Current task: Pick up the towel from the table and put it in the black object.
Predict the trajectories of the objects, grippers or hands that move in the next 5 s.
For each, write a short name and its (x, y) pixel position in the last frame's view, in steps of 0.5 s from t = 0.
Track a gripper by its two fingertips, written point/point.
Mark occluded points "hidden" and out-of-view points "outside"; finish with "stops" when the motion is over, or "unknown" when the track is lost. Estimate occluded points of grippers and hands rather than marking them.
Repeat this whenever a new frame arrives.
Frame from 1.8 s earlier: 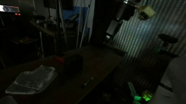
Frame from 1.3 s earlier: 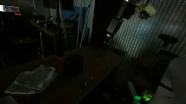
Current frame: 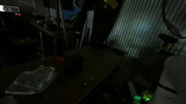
white towel: (33, 80) (33, 80) (33, 80) (33, 80) (33, 80) (33, 80) (33, 80) (33, 78) (33, 76) (34, 72) (44, 61)
gripper: (80, 30)/(77, 38) (58, 24)/(55, 33) (37, 29)/(35, 38) (32, 41)/(29, 50) (34, 54)/(32, 62) (38, 65)/(36, 73) (41, 69)/(38, 77) (40, 70)/(38, 75) (37, 70)/(37, 71) (36, 63)/(35, 64) (44, 53)/(44, 54)

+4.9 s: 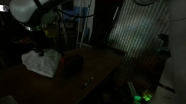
white towel: (42, 62) (58, 57) (70, 54) (72, 56) (72, 59) (71, 60) (70, 61) stops
gripper: (42, 55)/(42, 56) (61, 46)/(60, 47) (73, 46)/(72, 47) (74, 51)/(74, 51) (76, 56)/(75, 57) (75, 61)/(75, 62) (74, 64)/(74, 65) (74, 66)/(73, 67) (73, 67)/(73, 68) (76, 61)/(74, 63) (78, 44)/(72, 49)

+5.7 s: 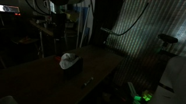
white towel: (69, 61) (69, 61) (69, 61) (70, 62) (70, 62) (70, 61) (70, 60) (71, 61) (71, 62) (73, 63) (73, 64)
gripper: (63, 36)/(59, 43) (62, 43)/(59, 49) (64, 51)/(62, 57) (65, 57)/(64, 62) (65, 60)/(64, 62) (64, 58)/(64, 58) (68, 52)/(68, 52) (73, 55)/(73, 56) (74, 58)/(74, 58) (76, 63)/(76, 63) (76, 64)/(76, 64)

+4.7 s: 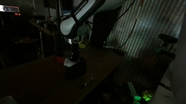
gripper: (77, 64)/(76, 64) (76, 64)/(76, 64) (78, 61)/(77, 62) (78, 56)/(78, 57) (78, 59)/(78, 59) (77, 62)/(76, 62) (77, 64)/(77, 64) (78, 69)/(77, 69) (78, 69)/(78, 69) (80, 60)/(76, 64) (79, 48)/(72, 53)

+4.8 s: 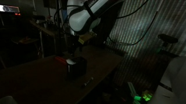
gripper: (80, 51)/(74, 56) (74, 47)/(67, 53) (67, 51)/(62, 60) (68, 49)/(64, 59) (68, 52)/(65, 61) (69, 56)/(67, 62) (69, 60)/(68, 61) (73, 58)/(73, 58) (76, 58)/(76, 59) (77, 62)/(76, 62) (77, 65)/(77, 65)

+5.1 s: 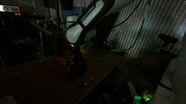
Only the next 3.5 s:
gripper: (77, 65)/(77, 65) (77, 67)/(76, 67) (76, 68)/(76, 69) (77, 69)/(76, 69) (78, 66)/(76, 68) (79, 58)/(74, 62) (78, 46)/(72, 51) (78, 45)/(72, 50)

